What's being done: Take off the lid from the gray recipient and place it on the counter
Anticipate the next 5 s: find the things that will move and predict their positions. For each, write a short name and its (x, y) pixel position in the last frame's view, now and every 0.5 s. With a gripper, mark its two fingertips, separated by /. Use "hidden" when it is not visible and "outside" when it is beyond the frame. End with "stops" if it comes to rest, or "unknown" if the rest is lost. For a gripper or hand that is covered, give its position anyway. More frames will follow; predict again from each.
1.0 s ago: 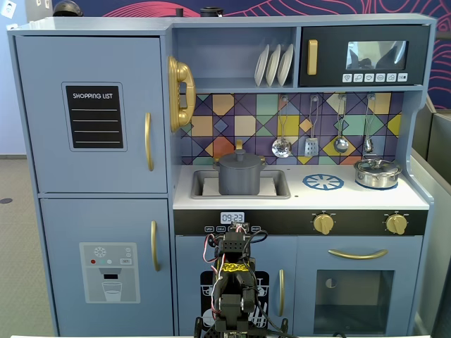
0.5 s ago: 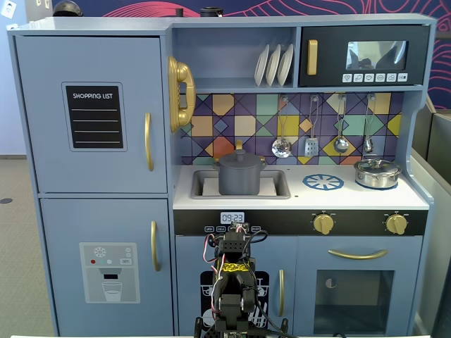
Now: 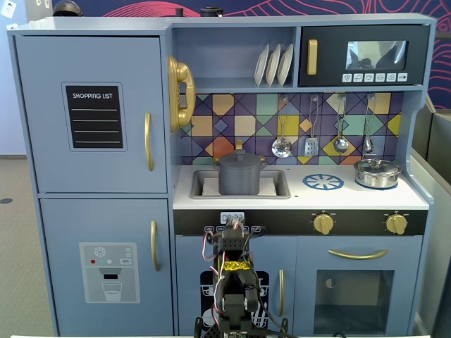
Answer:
gray pot lid: (240, 159) (240, 159) (240, 159) (240, 159) (240, 159) (240, 159) (246, 148) (284, 147) (302, 170) (306, 179) (311, 187)
black robot gripper: (234, 249)/(239, 249) (232, 177)/(237, 177) (233, 163)/(248, 162) (233, 158)/(252, 157) (235, 155)/(251, 155) (235, 154)/(246, 154) (242, 143)/(250, 143) (278, 141)/(286, 143) (298, 163)/(305, 165) (302, 172)/(310, 174) (306, 180)/(315, 183)

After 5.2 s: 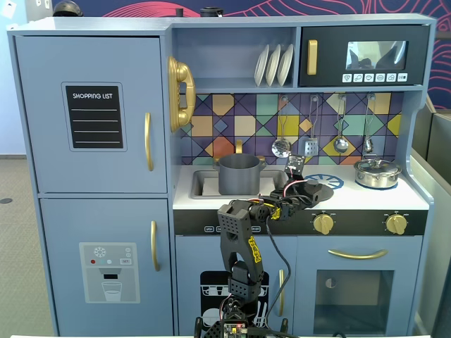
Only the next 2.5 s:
black robot gripper: (308, 184)/(316, 187) (301, 171)/(315, 173) (265, 170)/(276, 171) (240, 214)/(246, 214) (237, 246)/(242, 246) (237, 254)/(241, 254)

